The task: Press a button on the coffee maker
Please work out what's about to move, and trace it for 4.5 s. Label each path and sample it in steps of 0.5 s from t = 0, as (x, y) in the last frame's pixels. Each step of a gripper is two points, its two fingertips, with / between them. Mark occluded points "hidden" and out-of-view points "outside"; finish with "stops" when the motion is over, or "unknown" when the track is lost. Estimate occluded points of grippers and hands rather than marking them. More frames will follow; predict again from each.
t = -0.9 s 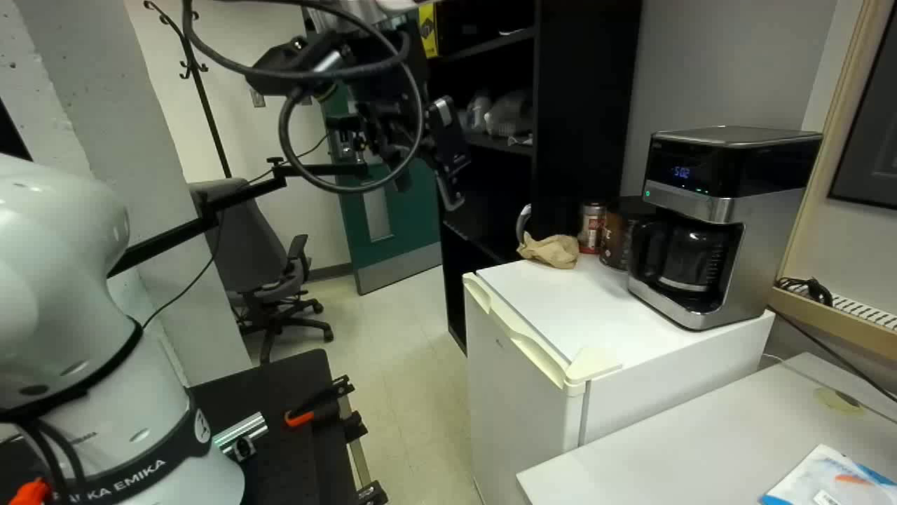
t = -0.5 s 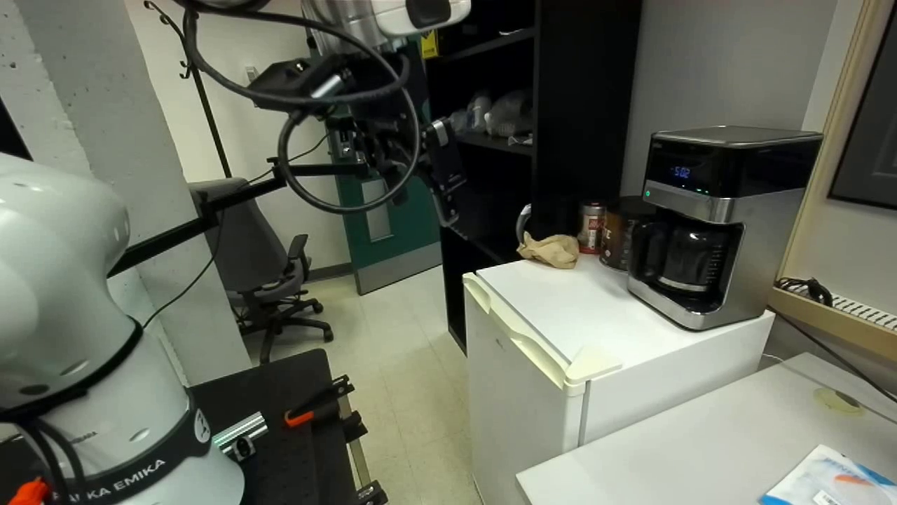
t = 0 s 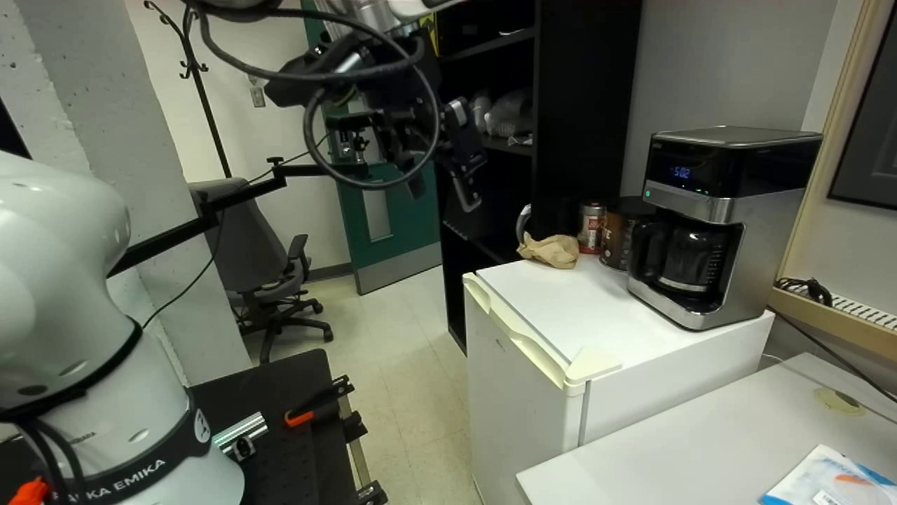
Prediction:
gripper: (472, 209)/(424, 198) (555, 194)/(494, 206) (632, 191)/(585, 209) (667, 193)/(661, 196) (676, 196)/(675, 196) (685, 196)/(684, 196) (696, 199)/(696, 200) (707, 201)/(706, 201) (706, 201)/(705, 201) (690, 207)/(689, 208)

